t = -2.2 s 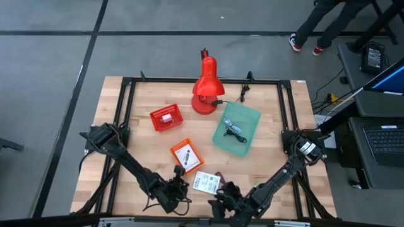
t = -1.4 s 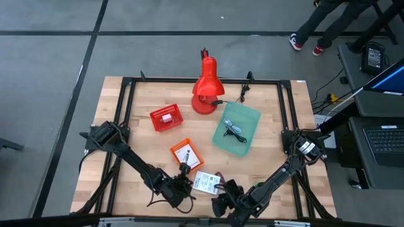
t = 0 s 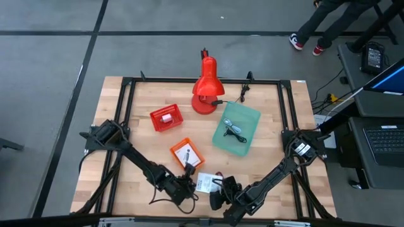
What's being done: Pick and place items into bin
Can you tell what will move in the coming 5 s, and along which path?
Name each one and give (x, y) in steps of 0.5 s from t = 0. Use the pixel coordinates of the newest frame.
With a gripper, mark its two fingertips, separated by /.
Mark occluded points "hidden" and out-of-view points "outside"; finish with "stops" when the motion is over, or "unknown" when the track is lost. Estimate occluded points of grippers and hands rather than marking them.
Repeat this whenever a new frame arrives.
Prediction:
white labeled box: (209, 183) (212, 179) (214, 177) (212, 180) (207, 182) (199, 178) (188, 168) (185, 161) (186, 158) (181, 154) (180, 153)
robot's left gripper: (197, 185)/(197, 185) (197, 185)/(197, 185) (196, 186)/(196, 186) (192, 198)/(192, 198) (175, 194)/(175, 194) (163, 176)/(163, 176) (157, 164)/(157, 164) stops
robot's right gripper: (211, 191)/(217, 189) (212, 189)/(216, 187) (213, 188)/(214, 188) (213, 192)/(214, 191) (211, 193)/(211, 192) (204, 186)/(205, 185) (190, 178)/(190, 177) (183, 170)/(183, 169) (185, 167)/(185, 166) (182, 168)/(183, 168) (181, 167)/(182, 167)

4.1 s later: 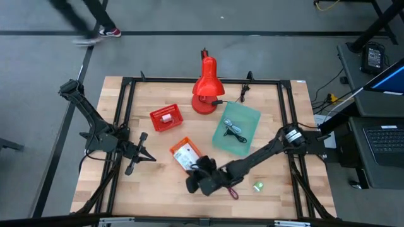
white labeled box: (187, 158) (179, 153) (181, 153) (185, 154) stops
robot's right gripper: (187, 169)/(188, 168) (181, 167)/(181, 167) (182, 167)/(182, 167) (188, 167)/(188, 167) (190, 168)/(191, 168) (189, 169)/(190, 169) (188, 168)/(190, 168) (187, 170)/(191, 168) (185, 169)/(192, 166) (187, 174)/(193, 170) (202, 172)/(206, 167)

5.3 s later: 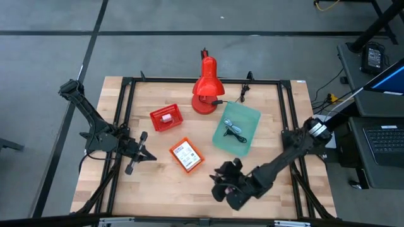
maroon coiled cable: (227, 185) (227, 185) (227, 185) (227, 185) (227, 185) (226, 184) (223, 180) (219, 172) (218, 166) (224, 160) (227, 151)
robot's left gripper: (156, 160)/(156, 160) (157, 158)/(157, 158) (158, 156)/(158, 156) (158, 154)/(158, 154) (158, 154)/(158, 154) (158, 154)/(158, 154) (158, 154)/(158, 154) (159, 153)/(159, 153) (159, 153)/(159, 153) (161, 152)/(161, 152) (161, 146)/(161, 146)
robot's right gripper: (211, 175)/(214, 171) (221, 188)/(224, 184) (224, 185)/(227, 180) (227, 188)/(230, 184) (229, 186)/(231, 183) (229, 183)/(229, 183) (223, 181)/(223, 181) (220, 170)/(220, 170) (216, 166)/(216, 166) (222, 159)/(222, 159) (226, 149)/(226, 149)

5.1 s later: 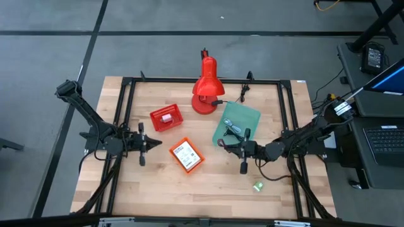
maroon coiled cable: (227, 149) (234, 141) (240, 132) (246, 123) (241, 123) (236, 123) (239, 122) (240, 122) (240, 124) stops
robot's left gripper: (162, 143)/(162, 143) (166, 137)/(166, 137) (168, 130)/(168, 131) stops
robot's right gripper: (225, 147)/(225, 147) (223, 138)/(223, 138) (233, 125)/(233, 125) (244, 121)/(244, 121) (243, 121)/(243, 121) (235, 121)/(235, 121) (241, 124)/(241, 124) (241, 122)/(241, 122) (240, 125)/(240, 124) (239, 124)/(242, 122) (236, 130)/(238, 127)

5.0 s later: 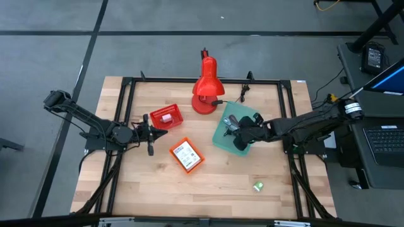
robot's right gripper: (236, 130)/(238, 127) (233, 150)/(234, 146) (242, 164)/(242, 161) (252, 170)/(252, 170) (255, 173)/(255, 173) (257, 179)/(257, 178) (258, 185)/(256, 174) (260, 193)/(257, 182) (261, 190)/(257, 181) (262, 191)/(258, 182) (261, 190)/(258, 184)

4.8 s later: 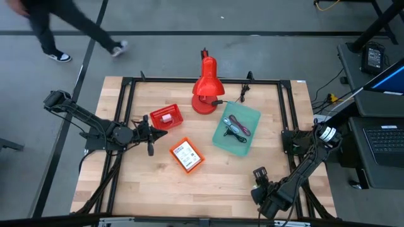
green and white charger: (258, 187) (257, 187) (250, 182) (240, 171) (230, 161) (223, 153) (217, 147) (211, 141) stops
robot's left gripper: (168, 132)/(168, 133) (168, 132)/(168, 133) (168, 135)/(168, 135) (168, 136)/(168, 136) (169, 140)/(169, 140) (169, 138)/(168, 145) (173, 131)/(173, 140) (187, 130)/(188, 140) (201, 132)/(202, 142) (205, 134)/(205, 143) (206, 134)/(206, 144)
robot's right gripper: (261, 190)/(258, 183) (260, 189)/(258, 184) (253, 184)/(252, 179) (242, 176)/(241, 170) (230, 164)/(229, 159) (223, 153)/(223, 148) (216, 146)/(216, 141) (209, 141)/(209, 136) stops

